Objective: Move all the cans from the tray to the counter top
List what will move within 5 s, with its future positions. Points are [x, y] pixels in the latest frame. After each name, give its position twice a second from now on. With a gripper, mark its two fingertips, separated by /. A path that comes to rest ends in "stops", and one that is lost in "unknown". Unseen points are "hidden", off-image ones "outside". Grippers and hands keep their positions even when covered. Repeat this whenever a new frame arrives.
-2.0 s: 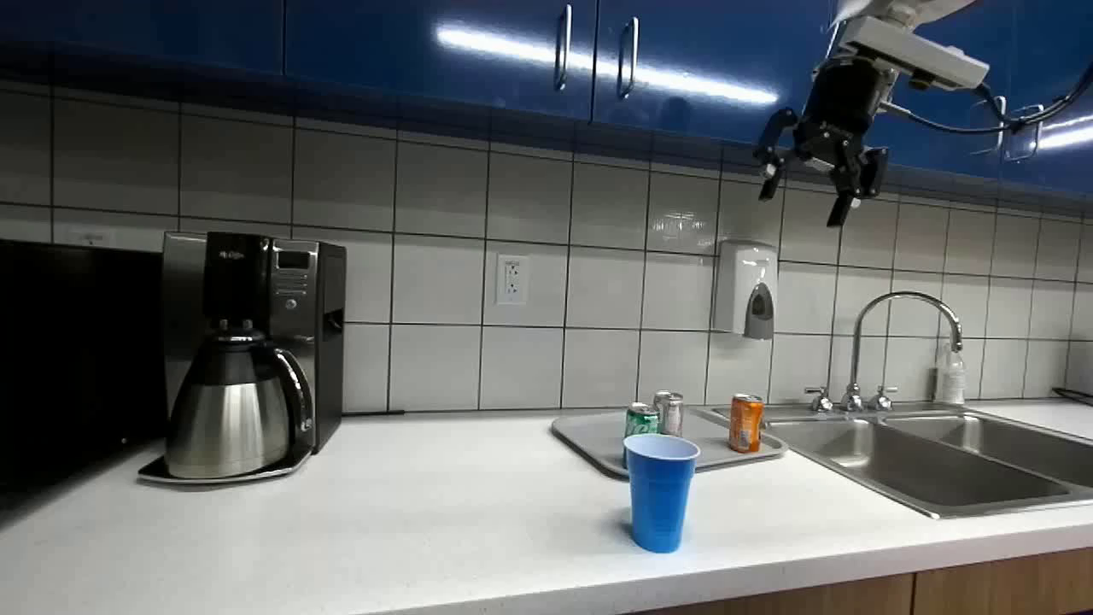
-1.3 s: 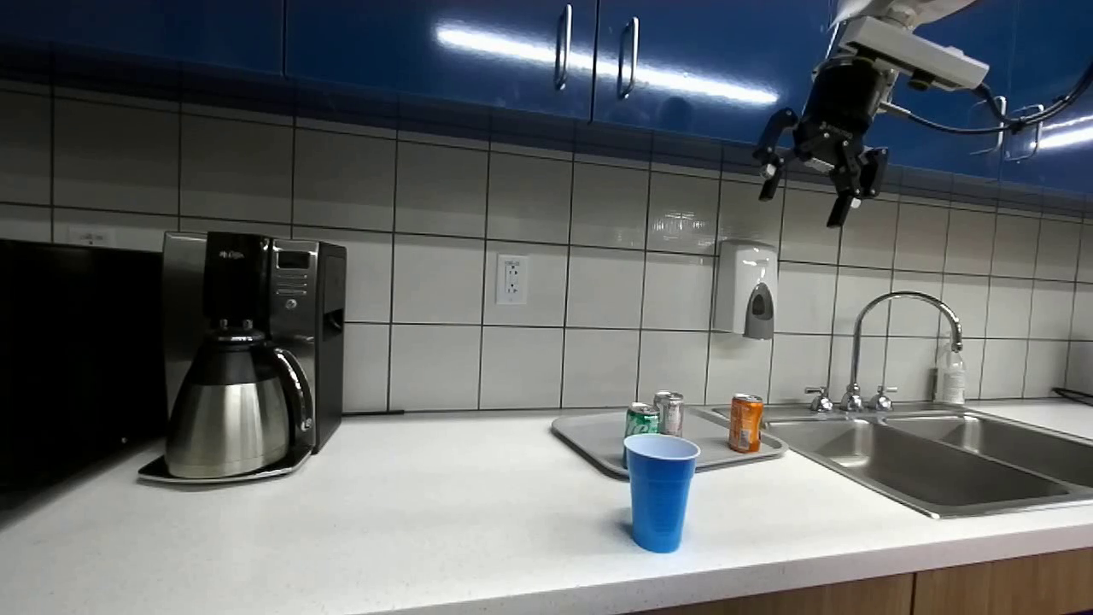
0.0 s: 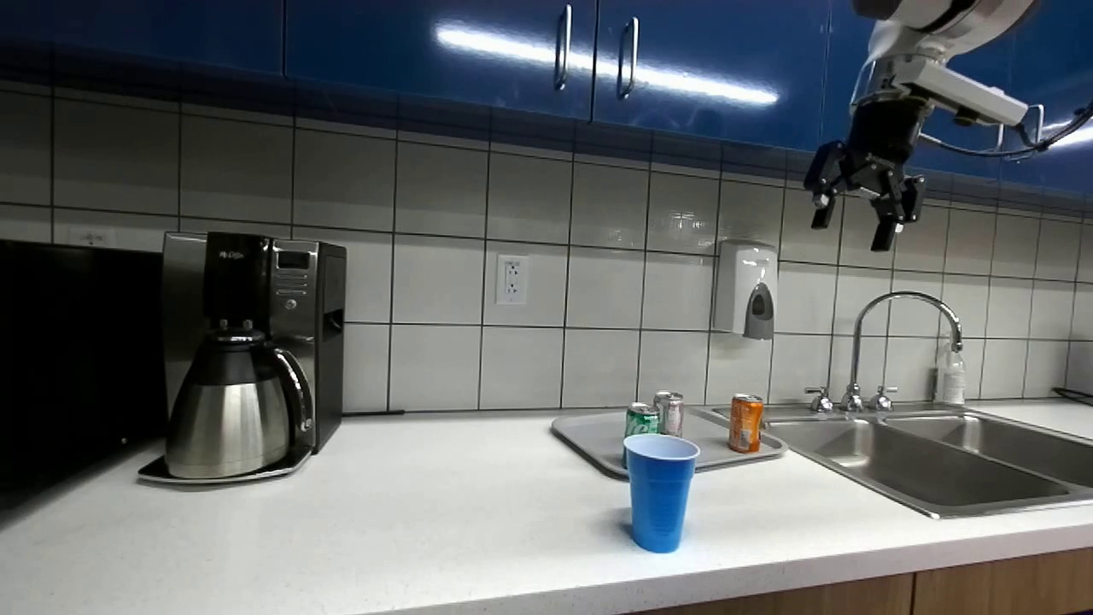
gripper: [876, 251]/[823, 230] [856, 290]/[809, 280] [854, 315]/[817, 309] [851, 336]/[821, 332] [840, 361]/[811, 357] [831, 374]/[802, 375] [820, 387]/[791, 392] [803, 399]/[773, 404] [791, 405]/[759, 411] [774, 409]/[742, 414] [763, 411]/[732, 417]

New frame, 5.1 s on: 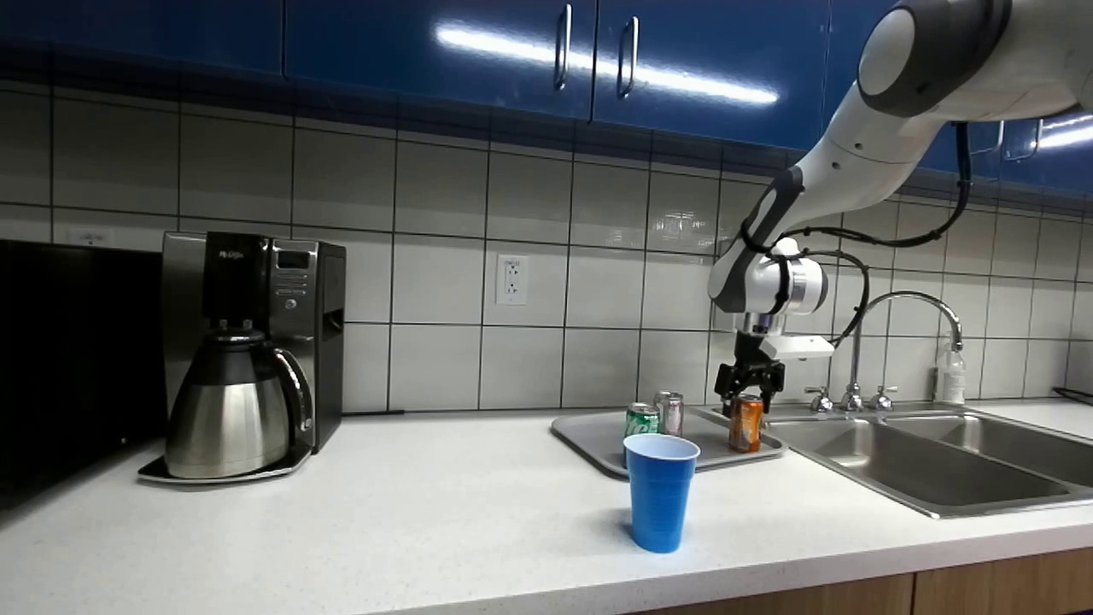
orange soda can: [745, 424] [745, 424] [746, 424] [747, 420] [749, 415] [757, 415] [769, 419] [783, 426] [798, 435] [812, 443] [821, 450]
gripper: [762, 412]/[730, 417] [760, 413]/[731, 419] [755, 419]/[735, 423] [754, 417]/[733, 421] [756, 410]/[735, 413] [765, 410]/[744, 413] [777, 414]/[756, 417] [791, 419]/[769, 423] [808, 431]/[785, 435] [821, 438]/[798, 442] [829, 443]/[805, 447]

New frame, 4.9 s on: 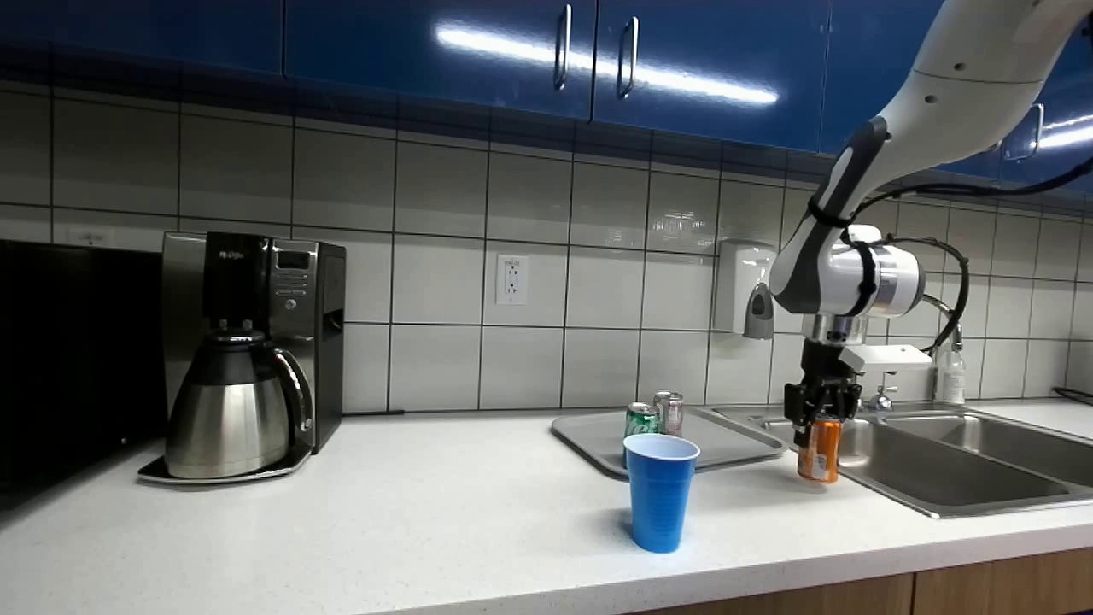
gripper: [827, 442]/[803, 446] [833, 447]/[809, 451] [840, 438]/[804, 445] [833, 418]/[797, 425] [816, 403]/[781, 409] [790, 395]/[758, 401] [770, 395]/[742, 402] [749, 400]/[725, 407] [730, 406]/[708, 414] [714, 411]/[692, 420] [703, 413]/[680, 423]

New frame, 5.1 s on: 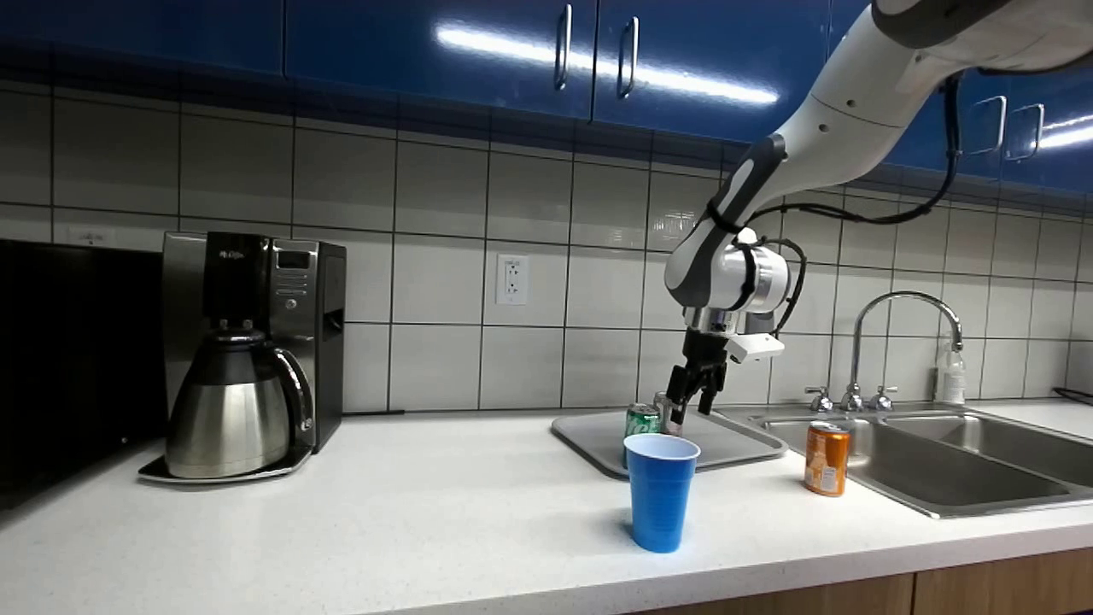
silver soda can: [668, 419] [668, 419] [668, 419] [667, 419] [666, 419] [666, 419] [667, 416] [676, 412] [695, 415] [717, 423] [737, 433]
gripper: [702, 413]/[679, 423] [694, 410]/[671, 421] [688, 411]/[665, 421] [684, 411]/[660, 421] [675, 416]/[660, 423] [675, 416]/[660, 423] [675, 411]/[659, 418] [685, 408]/[669, 415] [703, 409]/[687, 416] [725, 415]/[710, 422] [744, 424]/[730, 431]

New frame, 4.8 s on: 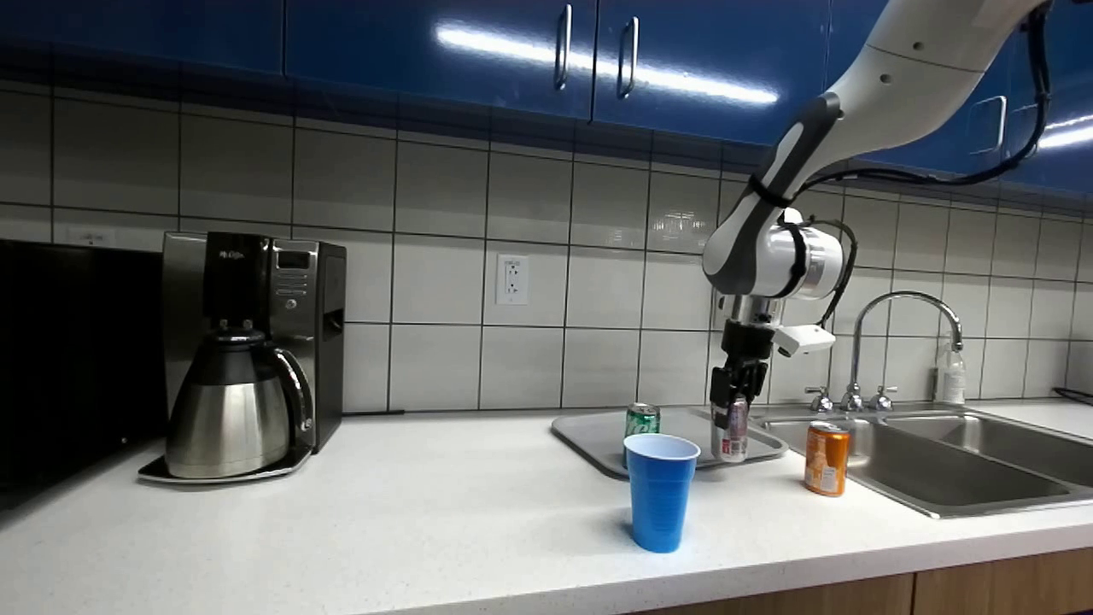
silver soda can: [731, 429] [745, 440] [756, 449] [766, 460] stops
gripper: [737, 420]/[723, 427] [753, 432]/[740, 440] [764, 443]/[752, 452] [772, 447]/[761, 457] [776, 434]/[759, 448] [769, 421]/[750, 434] [755, 405]/[738, 419] [745, 400]/[733, 415] [732, 399]/[724, 413] [722, 404]/[716, 418] [722, 406]/[717, 420]

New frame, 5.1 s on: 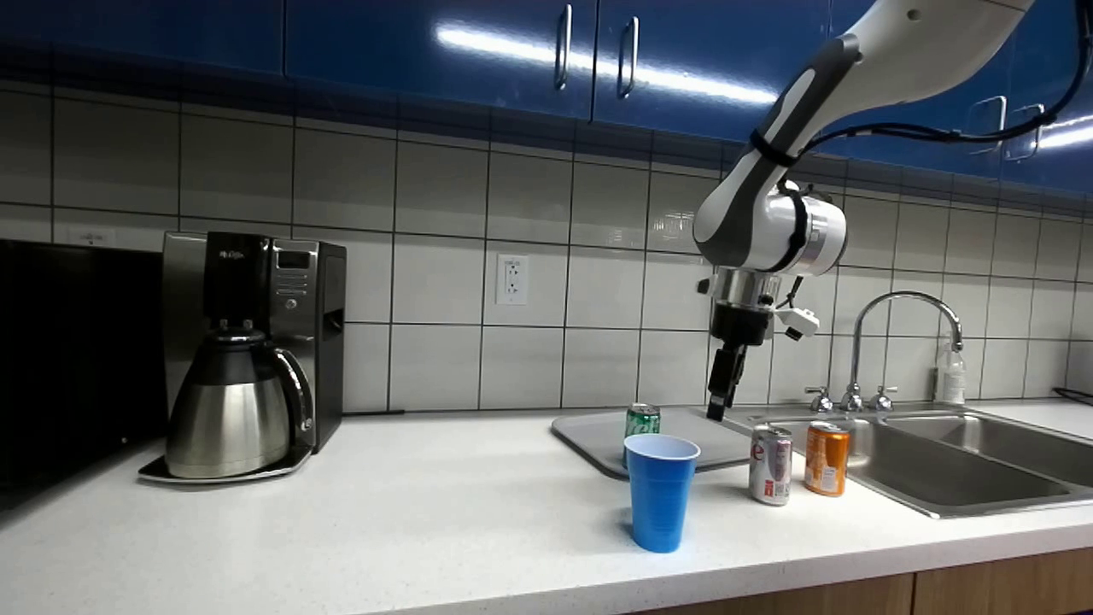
gripper: [722, 406]/[717, 420] [716, 412]/[713, 429] [705, 414]/[697, 434] [691, 416]/[674, 434] [680, 420]/[658, 437] [672, 421]/[649, 437] [666, 424]/[642, 439] [662, 425]/[638, 439] [653, 431]/[638, 441] stops

